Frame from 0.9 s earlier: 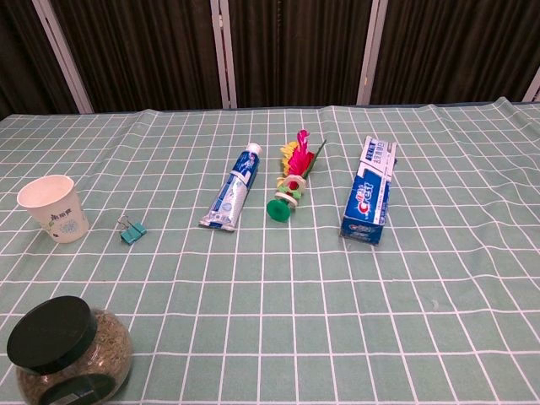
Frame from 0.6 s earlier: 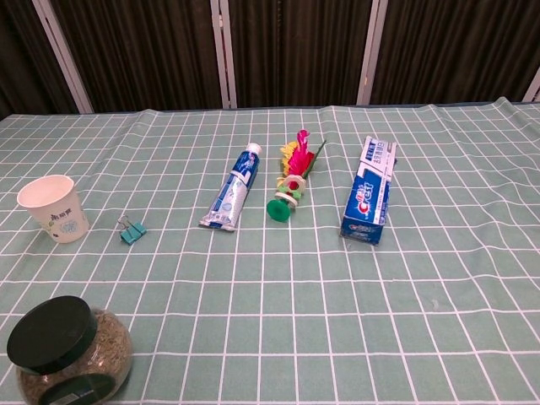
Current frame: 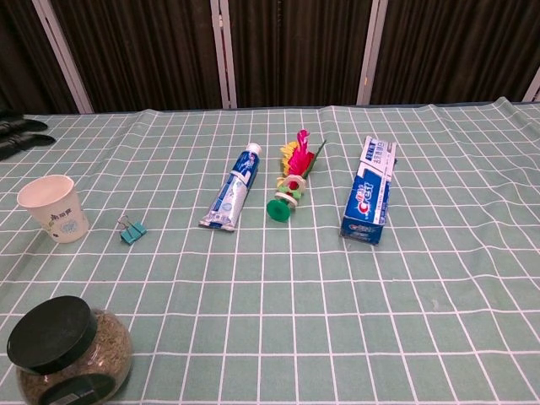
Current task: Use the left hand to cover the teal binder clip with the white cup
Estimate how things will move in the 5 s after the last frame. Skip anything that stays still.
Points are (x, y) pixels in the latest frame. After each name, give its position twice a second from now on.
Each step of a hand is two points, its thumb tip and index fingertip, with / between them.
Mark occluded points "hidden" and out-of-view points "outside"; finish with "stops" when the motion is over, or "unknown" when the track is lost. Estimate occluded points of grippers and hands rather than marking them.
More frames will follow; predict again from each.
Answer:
white paper cup: (55, 208) (55, 208) (52, 209) (42, 204) (36, 198) (40, 214) (51, 209) (54, 207) (54, 207) (59, 199) (75, 162)
left robot hand: (0, 207)/(56, 140) (25, 223)/(108, 179) (32, 226)/(89, 195) (33, 221)/(58, 188) (30, 214)/(48, 174) (18, 223)/(57, 144) (15, 239)/(80, 160) (33, 236)/(97, 170) (53, 234)/(101, 183) (63, 224)/(88, 193) (81, 170)/(89, 137)

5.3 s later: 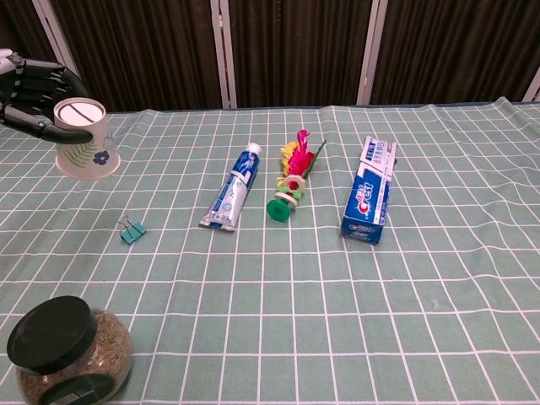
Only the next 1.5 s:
white paper cup: (85, 140) (118, 186) (123, 206) (124, 214)
left robot hand: (92, 137)/(89, 103) (119, 177)/(116, 150) (125, 199)/(123, 172) (106, 197)/(112, 136)

